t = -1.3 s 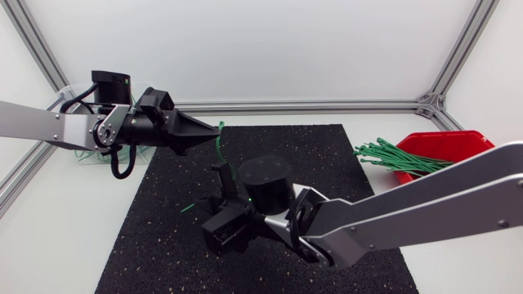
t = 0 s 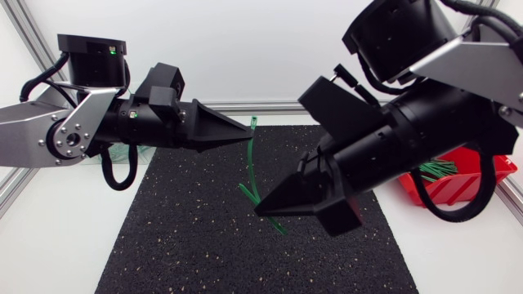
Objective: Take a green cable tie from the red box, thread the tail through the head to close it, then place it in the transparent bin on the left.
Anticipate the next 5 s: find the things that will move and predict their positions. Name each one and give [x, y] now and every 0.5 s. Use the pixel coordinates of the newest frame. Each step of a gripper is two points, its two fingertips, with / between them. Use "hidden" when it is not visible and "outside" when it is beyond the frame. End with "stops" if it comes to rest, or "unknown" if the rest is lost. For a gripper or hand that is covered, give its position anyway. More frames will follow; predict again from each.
green cable tie: [256, 179] [251, 176] [247, 173] [242, 170] [246, 163] [249, 156] [241, 154] [238, 148] stops
left gripper: [253, 135]/[253, 131] [246, 134]/[246, 130] [239, 133]/[239, 128] [232, 132]/[232, 127] [235, 125]/[235, 120] [239, 118]/[238, 113] [240, 114]/[239, 110] [235, 110]/[234, 106] stops
right gripper: [255, 210]/[257, 214] [244, 184]/[246, 188] [233, 158]/[235, 162] [222, 132]/[224, 136] [226, 120]/[228, 124] [230, 108]/[231, 113] [215, 98]/[217, 102] [211, 89]/[213, 93] [212, 84]/[214, 89] stops

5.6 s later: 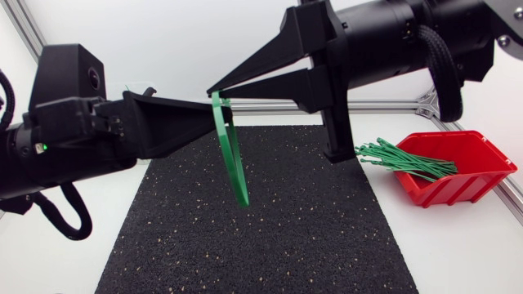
green cable tie: [230, 148] [233, 145] [231, 141] [229, 141] [227, 153] [222, 159] [225, 162] [225, 163] [231, 163] [234, 157] [235, 156]
left gripper: [231, 114]/[230, 110] [234, 115]/[233, 111] [230, 112]/[229, 108] [227, 113]/[226, 109] [228, 126]/[227, 122] [223, 129]/[223, 125] [226, 131]/[226, 127] [226, 131]/[226, 127] [228, 133]/[228, 129] [229, 139]/[229, 135] [230, 144]/[230, 140]
right gripper: [207, 91]/[208, 96] [223, 90]/[224, 94] [209, 66]/[223, 101] [203, 49]/[225, 107] [227, 59]/[240, 108] [236, 73]/[246, 109] [217, 87]/[225, 113] [217, 98]/[223, 114] [221, 104]/[224, 109] [218, 119]/[219, 122] [219, 130]/[220, 134]

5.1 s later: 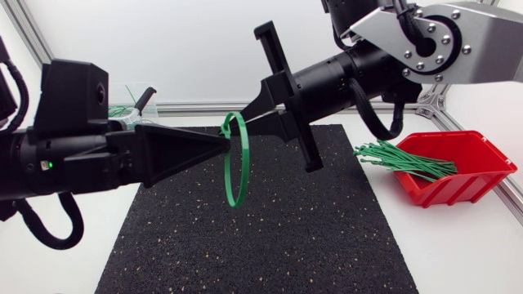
green cable tie: [235, 157] [222, 160] [200, 154] [143, 114] [87, 73] [89, 99] [92, 126] [93, 142] stops
left gripper: [230, 145]/[230, 140] [215, 145]/[215, 141] [192, 137]/[192, 133] [141, 98]/[140, 94] [89, 58]/[87, 54] [89, 62]/[85, 55] [88, 66]/[82, 55] [80, 83]/[76, 68] [60, 118]/[63, 98] [61, 143]/[22, 140] [84, 167]/[36, 168]
right gripper: [219, 132]/[221, 136] [244, 125]/[263, 143] [271, 117]/[302, 143] [300, 103]/[325, 112] [330, 90]/[347, 80] [363, 87]/[380, 77] [395, 85]/[413, 74] [433, 94]/[456, 87] [480, 122]/[512, 123] [483, 141]/[521, 146] [440, 163]/[485, 163]

